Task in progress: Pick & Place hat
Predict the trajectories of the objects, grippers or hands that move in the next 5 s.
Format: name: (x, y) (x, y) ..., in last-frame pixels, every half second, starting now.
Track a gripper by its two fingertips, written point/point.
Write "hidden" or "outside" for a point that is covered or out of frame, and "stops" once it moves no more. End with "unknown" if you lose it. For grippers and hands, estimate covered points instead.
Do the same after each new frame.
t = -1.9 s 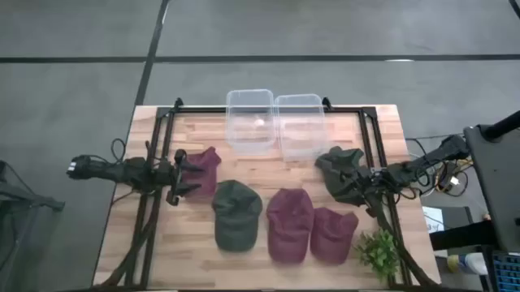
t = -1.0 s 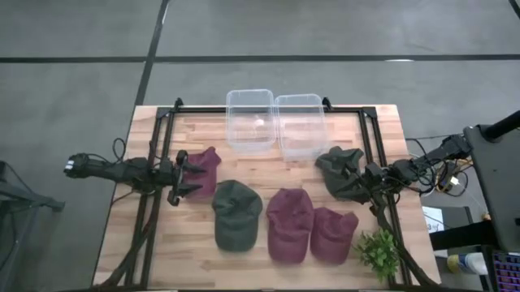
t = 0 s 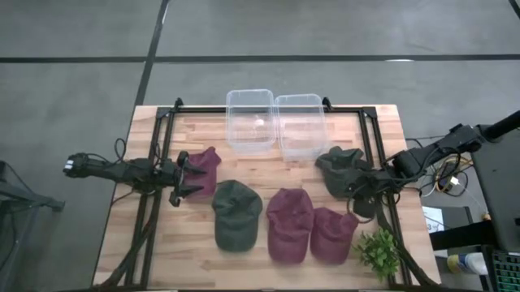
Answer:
robot's right gripper: (344, 197)/(345, 193) (348, 200)/(349, 194) (359, 203)/(360, 191) (353, 204)/(358, 194) (352, 206)/(359, 197) (351, 204)/(358, 195) (352, 202)/(358, 193) (346, 198)/(351, 188) (349, 206)/(351, 195) (354, 211)/(355, 199) (354, 208)/(355, 197)

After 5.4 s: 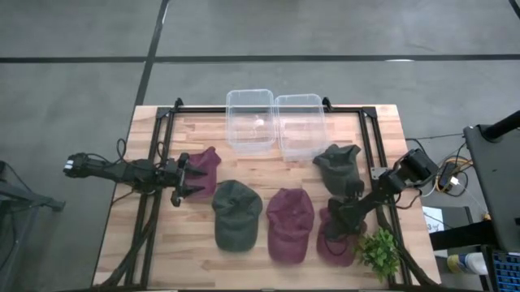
robot's right gripper: (352, 204)/(353, 193) (349, 198)/(350, 188) (352, 200)/(351, 189) (354, 195)/(355, 185) (351, 193)/(352, 183) (347, 203)/(348, 192) (351, 204)/(354, 193) (355, 201)/(365, 195) (346, 179)/(357, 178) (347, 163)/(358, 166) (346, 163)/(357, 167)

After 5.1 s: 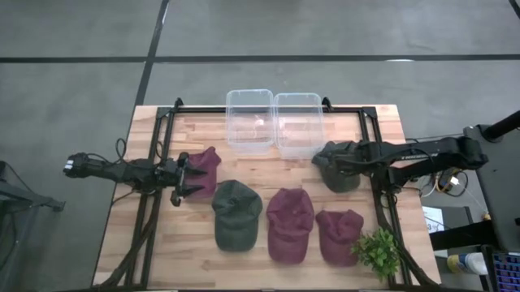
dark green cap: (337, 165) (338, 167) (339, 168) (341, 170) (343, 173) (346, 177) (351, 184) (347, 175) (328, 144) (310, 112) (300, 105)
robot's right gripper: (347, 164)/(357, 167) (346, 165)/(357, 169) (346, 169)/(357, 172) (349, 175)/(357, 176) (353, 176)/(354, 176) (353, 178)/(353, 178) (358, 180)/(358, 180) (366, 177)/(366, 176) (348, 157)/(348, 157) (330, 113)/(330, 113) (309, 100)/(309, 100)

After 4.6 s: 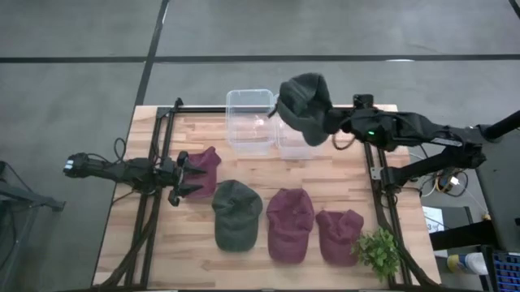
dark green cap: (306, 106) (299, 105) (292, 103) (295, 111) (293, 112) (290, 122) stops
robot's left gripper: (207, 175)/(205, 188) (207, 178)/(204, 191) (207, 179)/(203, 191) (207, 179)/(203, 191) (207, 179)/(203, 191) (207, 179)/(203, 191) (207, 179)/(203, 191) (207, 180)/(203, 193) (206, 182)/(202, 195) (221, 185)/(217, 200) (249, 194)/(247, 208)
robot's right gripper: (326, 109)/(327, 109) (304, 101)/(304, 101) (308, 102)/(308, 102) (309, 109)/(309, 109) (309, 109)/(311, 108) (307, 108)/(312, 106) (293, 125)/(294, 119) (289, 182)/(288, 173) (269, 199)/(268, 191) (271, 200)/(270, 193) (294, 200)/(293, 193)

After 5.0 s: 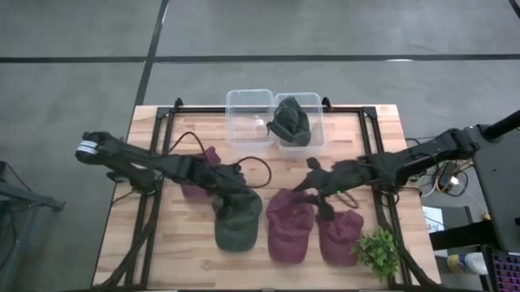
dark green cap: (236, 215) (236, 215) (236, 215) (236, 215) (237, 218) (243, 213) (250, 199) (258, 186) (266, 136) (284, 100) (299, 97)
robot's left gripper: (249, 194)/(247, 208) (248, 198)/(249, 210) (258, 197)/(258, 210) (253, 199)/(251, 212) (250, 206)/(250, 214) (252, 210)/(252, 210) (253, 199)/(253, 199) (253, 177)/(253, 177) (255, 113)/(255, 113) (275, 82)/(275, 82) (290, 77)/(290, 77)
robot's right gripper: (294, 200)/(293, 193) (310, 200)/(307, 192) stops

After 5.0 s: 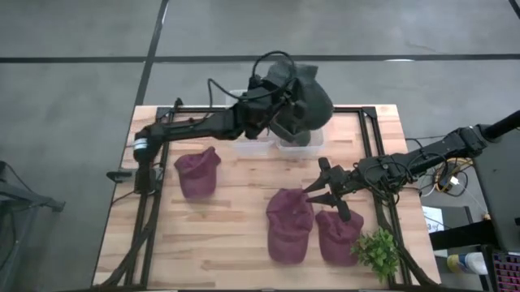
dark green cap: (299, 97) (291, 98) (293, 102) (294, 103) (296, 104) (297, 105) (297, 105) (293, 98) (291, 97) stops
robot's left gripper: (290, 77)/(290, 77) (294, 84)/(294, 84) (297, 91)/(297, 91) (302, 94)/(302, 94) (307, 98)/(307, 98) (307, 100)/(307, 100) (307, 101)/(309, 103) (310, 91)/(315, 97) (301, 97)/(306, 104) (260, 88)/(267, 95) (224, 81)/(231, 87)
robot's right gripper: (306, 200)/(303, 193) (306, 200)/(303, 193) (306, 196)/(304, 188) (311, 184)/(309, 177) (320, 142)/(324, 136) (333, 121)/(340, 115) (332, 121)/(341, 114) (328, 121)/(337, 114) (327, 122)/(336, 114) (314, 118)/(321, 109) (291, 98)/(298, 90)

